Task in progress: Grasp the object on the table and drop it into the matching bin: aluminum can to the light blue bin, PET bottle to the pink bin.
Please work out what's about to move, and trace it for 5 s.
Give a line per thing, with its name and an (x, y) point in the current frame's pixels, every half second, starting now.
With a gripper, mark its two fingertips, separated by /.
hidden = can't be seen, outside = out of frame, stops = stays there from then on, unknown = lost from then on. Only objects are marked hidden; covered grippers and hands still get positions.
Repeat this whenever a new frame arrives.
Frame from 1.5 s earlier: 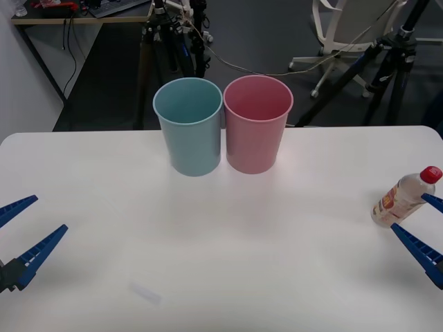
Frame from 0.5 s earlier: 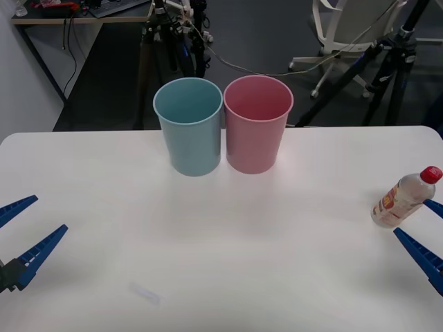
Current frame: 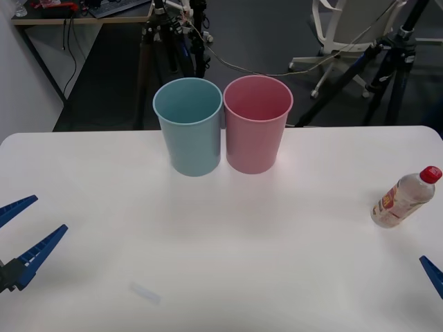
robot's right gripper: (427, 259)/outside (427, 274)/outside outside outside (421, 234)/outside (397, 217)/(435, 209) (391, 206)/(429, 201) (384, 196)/(422, 192) (378, 189)/(416, 186) (386, 187)/(406, 185) (394, 187)/(403, 186)

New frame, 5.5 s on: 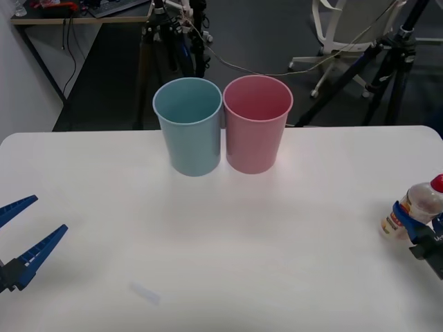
PET bottle with red cap: (414, 210) (424, 210) (426, 192) (416, 152) (404, 108) (377, 62) (338, 38) (303, 28) (279, 28) (266, 37) (256, 41)
robot's right gripper: (403, 202)/(412, 200) (412, 203)/(423, 199) (414, 183)/(424, 178) (403, 143)/(414, 138) (386, 104)/(398, 98) (360, 49)/(371, 44) (319, 25)/(329, 22) (286, 16)/(297, 13) (266, 20)/(276, 18) (254, 31)/(265, 29) (246, 38)/(256, 35)

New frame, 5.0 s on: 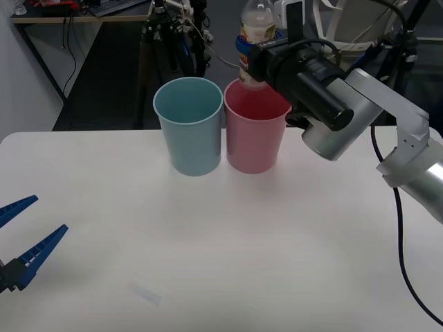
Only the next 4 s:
PET bottle with red cap: (256, 41) (253, 72) (250, 103) (248, 131) stops
robot's right gripper: (246, 38)/(256, 35) (234, 41)/(267, 33) (228, 42)/(271, 31) (231, 37)/(275, 24) (255, 56)/(299, 40) (286, 81)/(327, 62) (314, 115)/(345, 97) (347, 163)/(374, 143) (376, 203)/(405, 181)

